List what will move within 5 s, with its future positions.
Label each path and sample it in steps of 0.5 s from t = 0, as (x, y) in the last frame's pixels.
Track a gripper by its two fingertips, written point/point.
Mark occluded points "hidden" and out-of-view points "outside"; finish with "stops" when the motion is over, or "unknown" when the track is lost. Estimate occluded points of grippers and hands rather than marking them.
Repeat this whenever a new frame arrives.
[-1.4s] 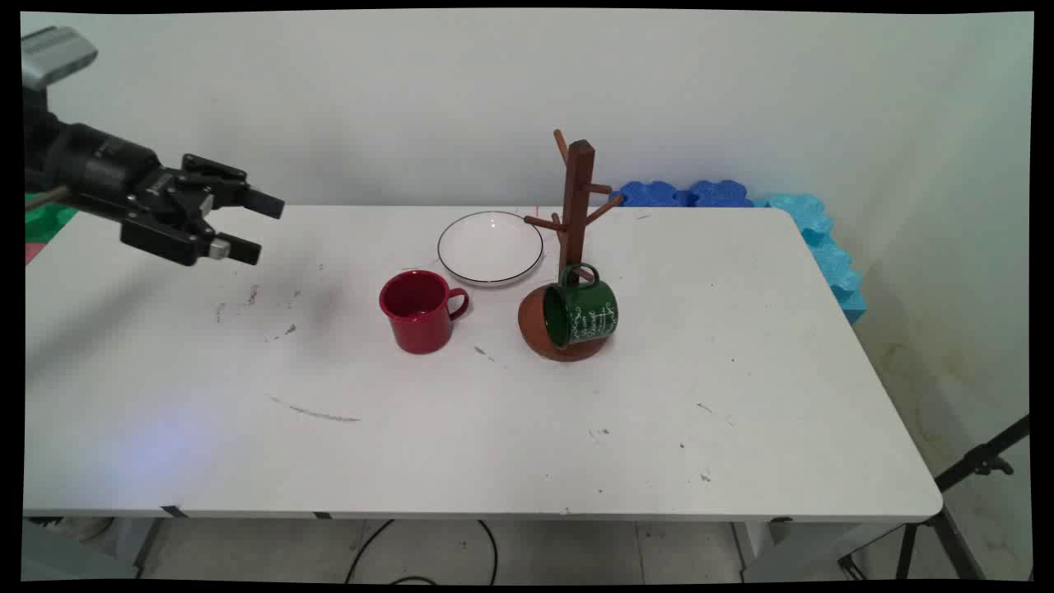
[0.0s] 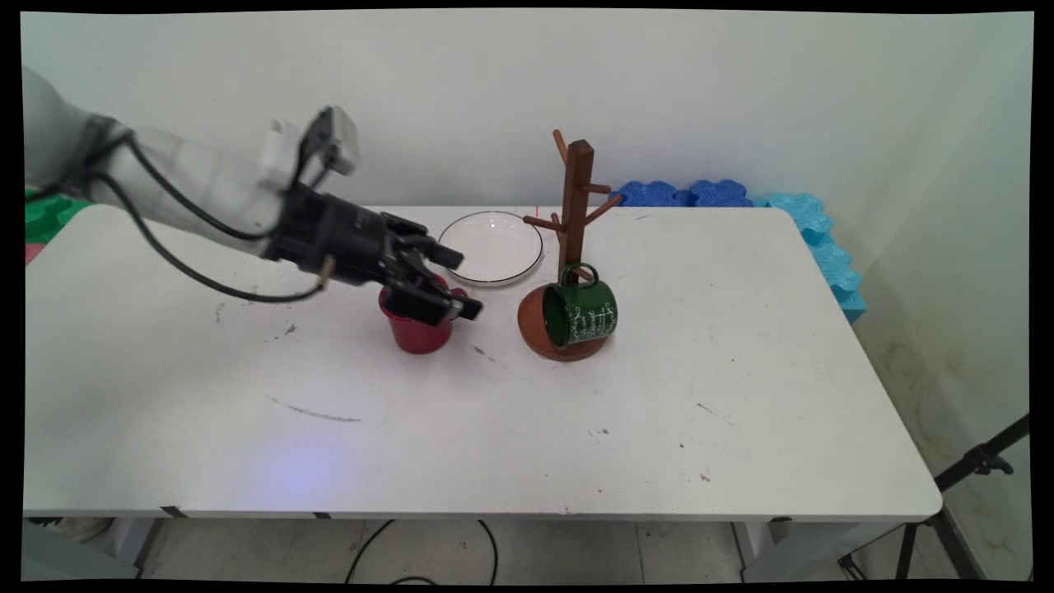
green patterned mug: (580, 310) (580, 310) (580, 310) (580, 310) (580, 310) (580, 308) (583, 306) (588, 302) (594, 304) (588, 317) (561, 335)
robot gripper: (461, 260)/(481, 310) (501, 284)/(528, 331) (520, 295)/(549, 336) (537, 302)/(565, 342) (556, 304)/(584, 345) (572, 313)/(592, 340) (582, 320)/(592, 331) (589, 318)/(594, 325) (595, 322)/(600, 329) (588, 338)/(592, 345) (554, 360)/(558, 368)

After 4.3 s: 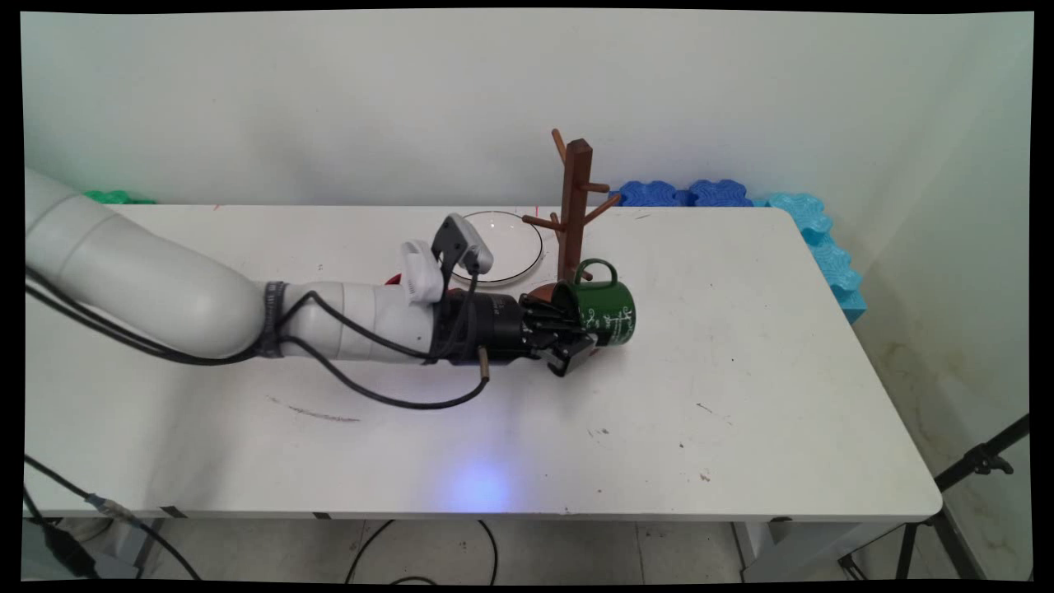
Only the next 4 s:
green patterned mug: (596, 310) (573, 331) (534, 339) (489, 329) (455, 337) (422, 347) (395, 358) (403, 375) (412, 392)
robot gripper: (598, 329)/(603, 336) (567, 356)/(572, 364) (525, 366)/(527, 374) (476, 355)/(476, 363) (440, 361)/(439, 370) (404, 369)/(402, 377) (375, 378)/(372, 386) (385, 394)/(382, 401) (395, 410)/(392, 417)

